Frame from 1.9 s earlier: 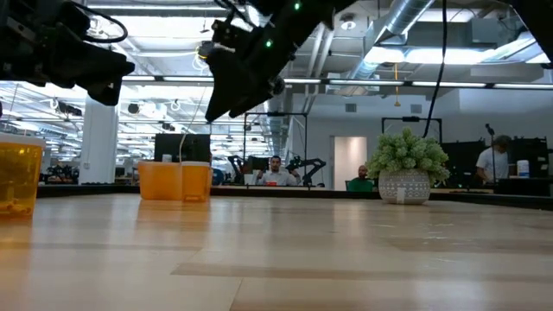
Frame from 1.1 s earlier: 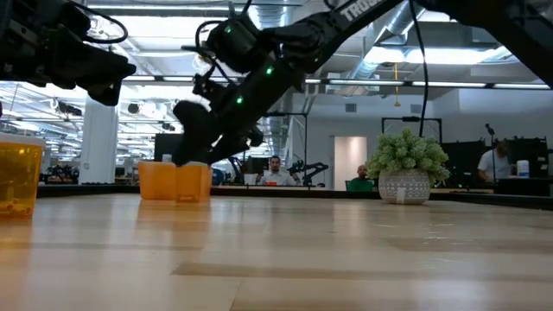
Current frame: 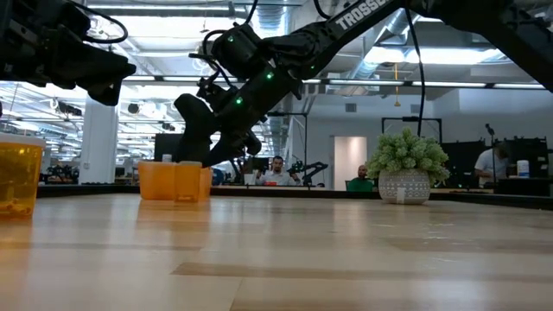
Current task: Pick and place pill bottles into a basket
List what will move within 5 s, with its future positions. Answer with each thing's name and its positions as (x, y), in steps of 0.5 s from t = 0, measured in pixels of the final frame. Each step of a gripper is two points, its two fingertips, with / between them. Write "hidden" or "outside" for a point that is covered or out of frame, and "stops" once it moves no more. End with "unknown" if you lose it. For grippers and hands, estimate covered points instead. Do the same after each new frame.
amber pill bottle with white cap: (188, 181) (186, 182) (188, 179) (188, 160) (188, 140) (189, 140) (191, 155) (191, 170) hidden hidden hidden
robot's right gripper: (175, 160)/(199, 166) (172, 166)/(197, 173) (169, 183)/(193, 182) (169, 178)/(186, 178) (161, 131)/(176, 128) (177, 131)/(193, 131) (176, 133)/(193, 135) (173, 162)/(191, 162) (167, 157)/(186, 158) (164, 139)/(182, 139) (134, 111)/(146, 114)

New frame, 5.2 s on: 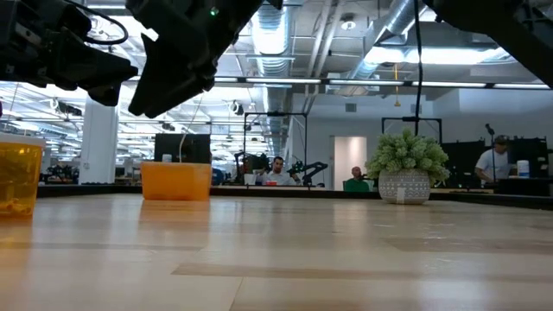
robot's right gripper: (134, 111)/(147, 115) (89, 92)/(108, 105) (22, 27)/(57, 53) (12, 15)/(48, 40) (54, 52)/(65, 58) (61, 97)/(97, 108) (17, 161)/(70, 154) (1, 139)/(55, 142) outside/(45, 138) outside/(37, 140) (46, 69)/(81, 88)

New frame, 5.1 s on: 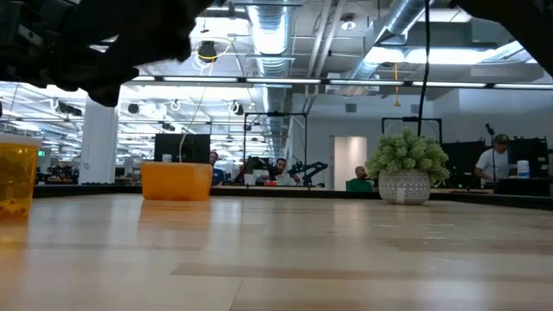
robot's right gripper: (63, 51)/(93, 74) outside outside outside outside outside outside outside/(456, 9) (473, 2)/(435, 35) (437, 67)/(417, 87) (432, 99)/(416, 114)

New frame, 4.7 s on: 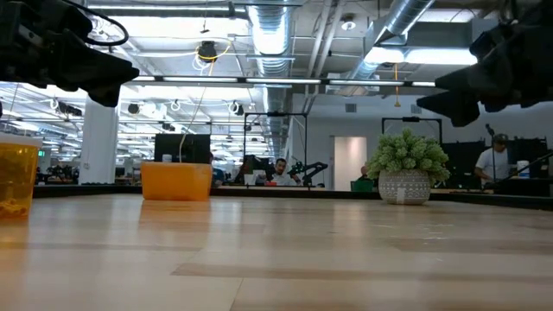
robot's left gripper: (136, 74)/(131, 69) (136, 73)/(131, 69) (139, 72)/(134, 68) (145, 51)/(142, 45) outside (157, 33)/(155, 28) (164, 60)/(161, 57) (124, 76)/(106, 53) (80, 104)/(51, 76) (49, 113)/(8, 93) (47, 126)/(4, 113)
robot's right gripper: (434, 84)/(416, 102) (431, 99)/(417, 117) stops

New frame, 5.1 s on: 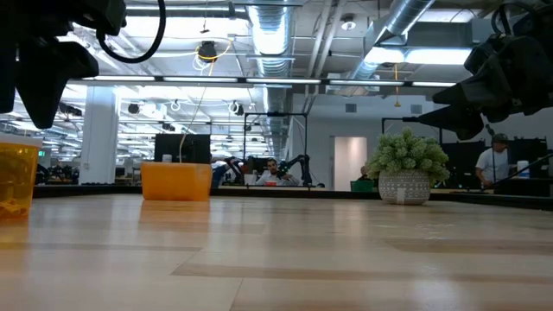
amber pill bottle with white cap: (13, 175) (13, 175) (11, 185) (20, 192) (22, 193) (14, 192) (25, 193) (61, 178) (102, 158) (143, 139) (163, 122)
robot's left gripper: (47, 126)/(7, 113) (45, 128)/(8, 115) (33, 149)/outside (26, 149)/outside (33, 143)/(47, 122) outside outside/(33, 163) outside/(52, 210) (82, 209)/(115, 197) (138, 162)/(159, 159) (161, 120)/(178, 122)

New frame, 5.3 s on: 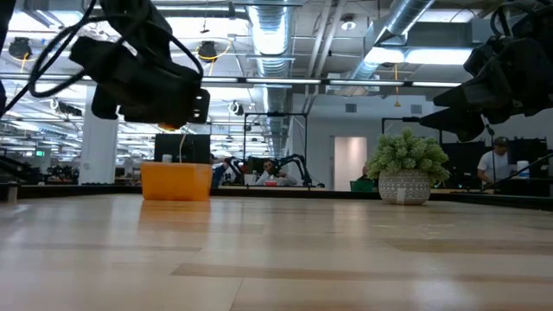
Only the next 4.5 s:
amber pill bottle with white cap: (171, 112) (182, 129) (202, 143) (202, 150) (202, 159) hidden hidden hidden hidden hidden
robot's left gripper: (164, 118)/(181, 120) (176, 133)/(192, 136) (197, 147)/(212, 148) (196, 159)/(211, 159) (198, 165)/(213, 165) (195, 165)/(217, 165) (204, 133)/(227, 133) (217, 133)/(240, 129) (219, 101)/(240, 89) (153, 25)/outside

